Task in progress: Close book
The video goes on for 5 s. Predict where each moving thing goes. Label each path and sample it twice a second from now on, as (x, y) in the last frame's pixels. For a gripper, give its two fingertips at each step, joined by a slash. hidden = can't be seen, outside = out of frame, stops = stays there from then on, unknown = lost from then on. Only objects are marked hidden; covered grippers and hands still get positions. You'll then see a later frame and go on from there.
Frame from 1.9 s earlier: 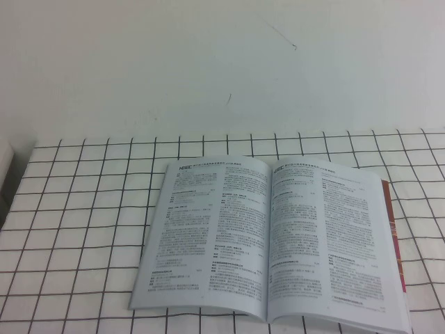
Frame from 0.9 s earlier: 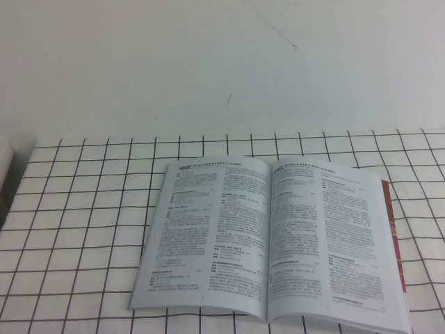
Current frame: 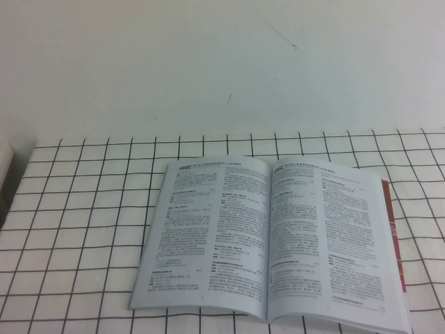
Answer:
white HEEC catalogue book: (270, 241) (270, 241) (270, 241) (270, 241) (270, 241) (270, 241) (270, 241) (274, 241) (278, 241) (310, 239) (334, 242)
left gripper: outside outside outside outside outside (105, 217)/(99, 244) (132, 212)/(133, 224) (163, 217)/(162, 225) (170, 232)/(169, 241) (217, 214)/(217, 223) (215, 196)/(212, 210)
right gripper: outside outside outside outside outside (378, 209)/(383, 220) (301, 233)/(307, 243) (310, 244)/(317, 253) (310, 244)/(317, 253) (329, 233)/(336, 243) (340, 227)/(348, 237)

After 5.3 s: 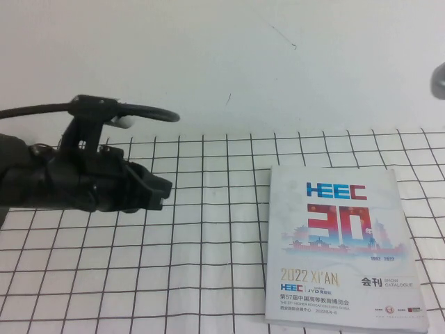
left gripper: (170, 186)/(161, 205) (67, 174)/(70, 226) (64, 209)/(68, 243) (61, 244)/(66, 260) (58, 265)/(65, 270) outside outside outside outside outside outside

